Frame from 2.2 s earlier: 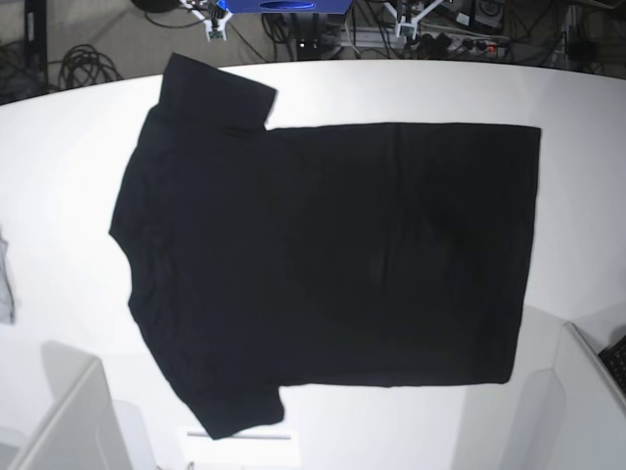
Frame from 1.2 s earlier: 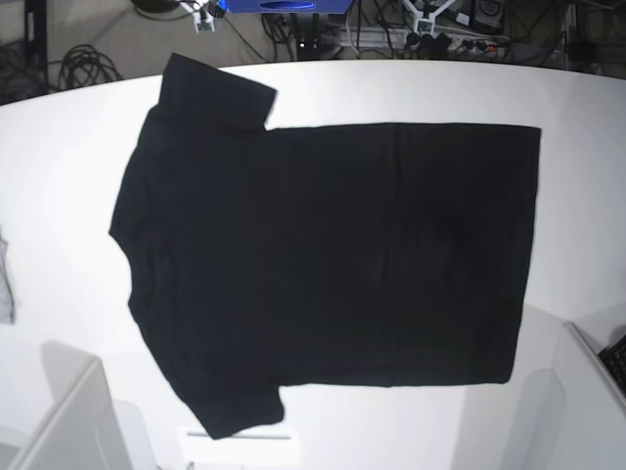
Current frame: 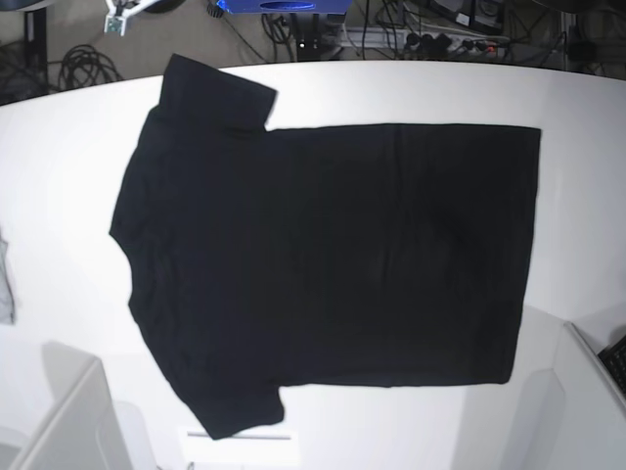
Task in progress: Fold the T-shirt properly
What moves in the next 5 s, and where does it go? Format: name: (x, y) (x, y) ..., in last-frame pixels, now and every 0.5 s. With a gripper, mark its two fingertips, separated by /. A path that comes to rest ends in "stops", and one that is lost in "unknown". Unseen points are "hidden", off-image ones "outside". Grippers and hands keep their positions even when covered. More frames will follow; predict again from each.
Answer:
robot's left gripper: outside (552, 37)/(552, 37) (568, 90)/(568, 90) (574, 101)/(551, 103) (571, 124)/(533, 133) (592, 127)/(558, 137) (597, 113)/(566, 125) (558, 126)/(530, 138) (538, 146)/(513, 158) (525, 150)/(521, 152) (524, 142)/(523, 143)
robot's right gripper: (145, 14)/(145, 14) (115, 60)/(114, 60) (113, 115)/(113, 115) (133, 148)/(117, 131) (141, 139)/(127, 120) (166, 134)/(150, 118) (171, 128)/(159, 117) (168, 115)/(168, 115) stops

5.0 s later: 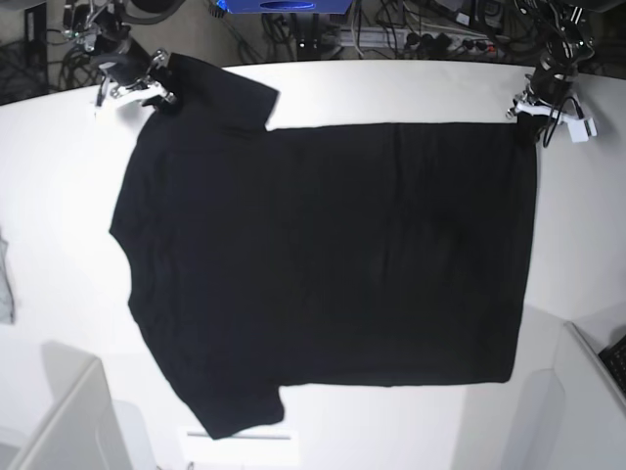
black T-shirt: (315, 249) (319, 234) (320, 234) (321, 235) (322, 239) (325, 256) (326, 265) (328, 272) (328, 274) stops
robot's left gripper: (524, 142)/(523, 143) (526, 121)/(525, 122) (530, 122)/(529, 122) (531, 135)/(530, 135) (542, 164)/(541, 164) (545, 179)/(544, 179) (548, 187)/(547, 188) (547, 189)/(546, 189) (551, 197)/(550, 197) (535, 203)/(535, 203) (533, 218)/(533, 218)
robot's right gripper: (168, 113)/(168, 113) (168, 102)/(168, 101) (165, 107)/(164, 107) (158, 139)/(157, 139) (163, 176)/(163, 175) (163, 214)/(162, 214) (167, 233)/(166, 232) (181, 249)/(181, 248) (178, 261)/(177, 260) (188, 262)/(188, 262) (192, 268)/(192, 267)

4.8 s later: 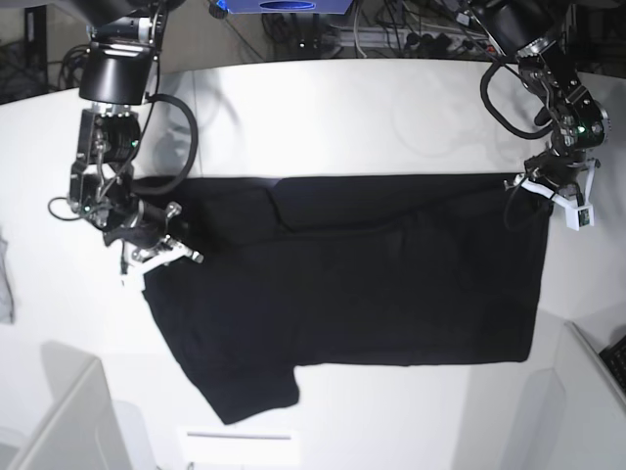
black T-shirt: (330, 278) (330, 278) (330, 278) (330, 278) (330, 278) (330, 278) (330, 278) (329, 274) (328, 256) (326, 230) (329, 206)
robot's left gripper: (535, 211)/(534, 211) (538, 220)/(537, 220) (552, 255)/(527, 264) (586, 203)/(563, 217) (569, 154)/(552, 169) (556, 179)/(540, 195) (550, 198)/(534, 214) (542, 203)/(540, 204) (544, 181)/(543, 182) (543, 155)/(541, 155) (546, 128)/(544, 129)
robot's right gripper: (193, 265)/(193, 264) (193, 269)/(189, 267) (157, 276)/(143, 260) (117, 237)/(106, 219) (137, 187)/(129, 166) (141, 199)/(135, 176) (141, 214)/(135, 191) (137, 197)/(137, 195) (127, 174)/(126, 173) (125, 149)/(124, 147) (128, 122)/(127, 120)

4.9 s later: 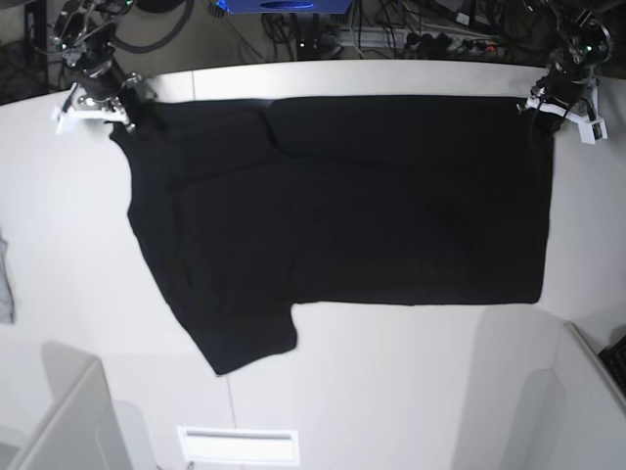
black T-shirt: (329, 209) (331, 194) (334, 187) stops
robot's left gripper: (546, 132)/(544, 132) (547, 117)/(545, 117) (548, 106)/(546, 107) (548, 107)/(547, 107) (580, 93)/(555, 106) outside/(597, 173) (603, 235)/(571, 242) (594, 251)/(563, 257) (605, 239)/(572, 243) (604, 239)/(571, 243) (596, 240)/(565, 247)
robot's right gripper: (125, 129)/(124, 127) (132, 110)/(131, 108) (134, 107)/(133, 106) (131, 107)/(130, 106) (107, 111)/(102, 98) (82, 188)/(76, 175) (126, 272)/(113, 256) (151, 320)/(129, 301) (183, 324)/(157, 312) (198, 318)/(176, 310) (195, 307)/(194, 307)

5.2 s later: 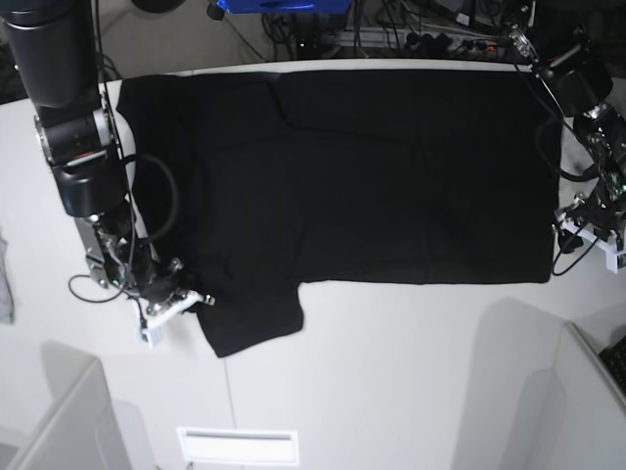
black T-shirt: (334, 186) (334, 186) (334, 186) (334, 186) (334, 185) (335, 183) (335, 180) (335, 172) (335, 161) (335, 152) (335, 145)
robot's left gripper: (591, 246)/(562, 255) (566, 276)/(537, 285) (551, 284)/(525, 293) (540, 282)/(538, 283) (548, 280)/(547, 280) (551, 283)/(549, 284) (562, 272)/(561, 272) (572, 258)/(571, 258) (574, 230)/(573, 230) (583, 211)/(582, 211) (580, 194)/(579, 194)
robot's right gripper: (195, 307)/(195, 307) (196, 307)/(196, 307) (196, 307)/(196, 307) (196, 308)/(195, 307) (193, 310)/(193, 310) (179, 303)/(179, 303) (189, 298)/(188, 298) (190, 290)/(190, 290) (180, 268)/(180, 268) (170, 260)/(169, 260) (167, 240)/(167, 240)

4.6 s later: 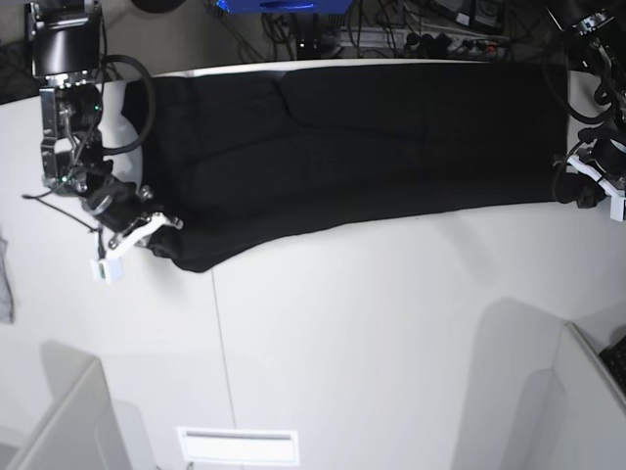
black T-shirt: (335, 150) (335, 145) (335, 140) (335, 137) (336, 133) (339, 130) (340, 129) (340, 129) (340, 129) (344, 135) (347, 165)
robot's left gripper: (582, 207)/(580, 207) (580, 191)/(578, 191) (578, 184)/(576, 184) (572, 173)/(570, 172) (582, 161)/(580, 161) (574, 145)/(572, 145) (572, 143)/(570, 143) (583, 145)/(564, 142) (577, 156)/(571, 156) (560, 142)/(560, 142) (551, 176)/(551, 176)
robot's right gripper: (171, 262)/(170, 261) (169, 237)/(168, 237) (151, 228)/(150, 227) (158, 201)/(158, 201) (151, 183)/(150, 183) (156, 161)/(155, 161) (159, 144)/(159, 143) (166, 141)/(156, 138) (159, 164)/(159, 164) (157, 158)/(157, 158) (160, 196)/(160, 196)

